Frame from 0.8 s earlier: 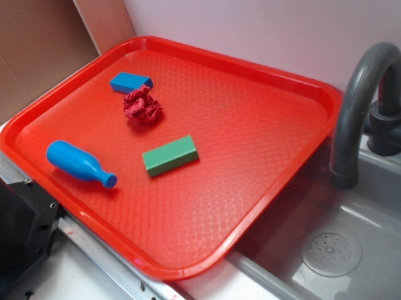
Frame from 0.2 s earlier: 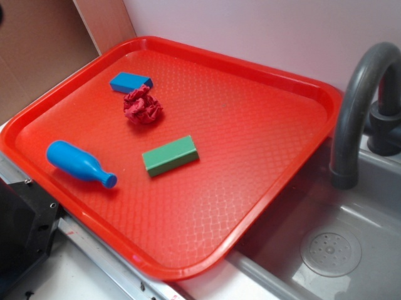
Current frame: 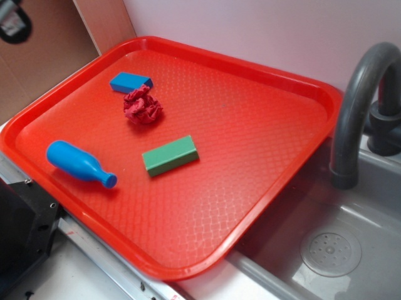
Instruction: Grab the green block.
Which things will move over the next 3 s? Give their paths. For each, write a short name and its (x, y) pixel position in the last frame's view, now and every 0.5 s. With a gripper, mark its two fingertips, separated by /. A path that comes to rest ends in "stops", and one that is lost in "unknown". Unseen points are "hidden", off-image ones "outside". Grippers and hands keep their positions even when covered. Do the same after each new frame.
green block: (170, 156) (170, 156) (170, 156) (170, 156) (153, 124) (131, 84) (118, 61)
robot's right gripper: (6, 13)/(28, 31) (103, 58)/(119, 82) (146, 108)/(163, 137) (161, 143)/(175, 175) (169, 152)/(180, 183) (147, 131)/(160, 156) (85, 32)/(107, 40)

